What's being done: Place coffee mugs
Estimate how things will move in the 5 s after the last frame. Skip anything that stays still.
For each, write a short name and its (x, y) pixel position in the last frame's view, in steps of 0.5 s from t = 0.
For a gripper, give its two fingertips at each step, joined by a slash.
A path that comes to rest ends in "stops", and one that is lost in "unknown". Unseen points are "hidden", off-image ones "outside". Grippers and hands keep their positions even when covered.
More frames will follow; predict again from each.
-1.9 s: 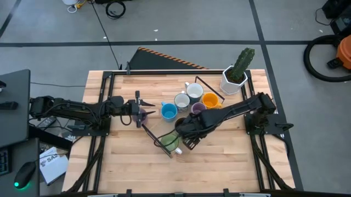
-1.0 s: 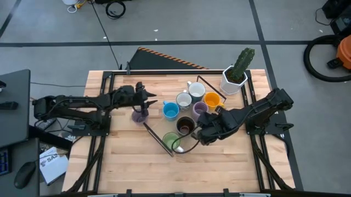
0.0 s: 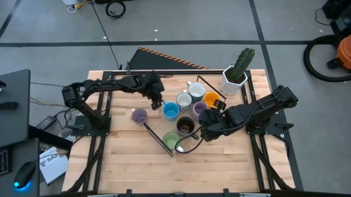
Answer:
small purple mug with white handle: (140, 117) (140, 117) (140, 117) (140, 117) (140, 117) (140, 117) (140, 117) (140, 117) (139, 116) (147, 113) (154, 117)
robot's left gripper: (162, 97)/(163, 100) (163, 101)/(164, 105) (157, 100)/(158, 104) (143, 104)/(144, 108) (130, 113)/(130, 117) (131, 116)/(129, 121) (134, 117)/(131, 122) (136, 120)/(133, 124) (134, 123)/(134, 123) (140, 116)/(140, 117) (148, 122)/(147, 123)

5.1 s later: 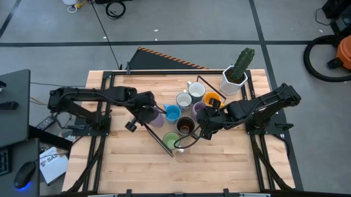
small purple mug with white handle: (155, 119) (160, 124) (160, 125) (160, 127) (159, 128) (159, 130) stops
robot's left gripper: (149, 123)/(149, 123) (153, 128)/(153, 128) (154, 130)/(153, 131) (154, 130)/(153, 131) (154, 131)/(153, 131) (155, 129)/(152, 132) (157, 129)/(154, 133) (156, 123)/(154, 127) (151, 111)/(150, 114) (149, 107)/(149, 110) (145, 103)/(145, 105)
robot's right gripper: (199, 121)/(201, 115) (199, 122)/(201, 116) (198, 122)/(200, 116) (198, 122)/(200, 116) (198, 122)/(200, 116) (198, 122)/(200, 116) (198, 122)/(199, 115) (198, 121)/(200, 115) (203, 120)/(204, 115) (212, 116)/(212, 114) (220, 106)/(220, 106)

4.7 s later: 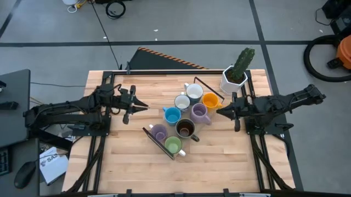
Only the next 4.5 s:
robot's left gripper: (148, 106)/(148, 109) (141, 100)/(141, 102) (131, 104)/(131, 104) stops
robot's right gripper: (216, 112)/(216, 112) (223, 103)/(223, 103) (224, 100)/(224, 100) stops

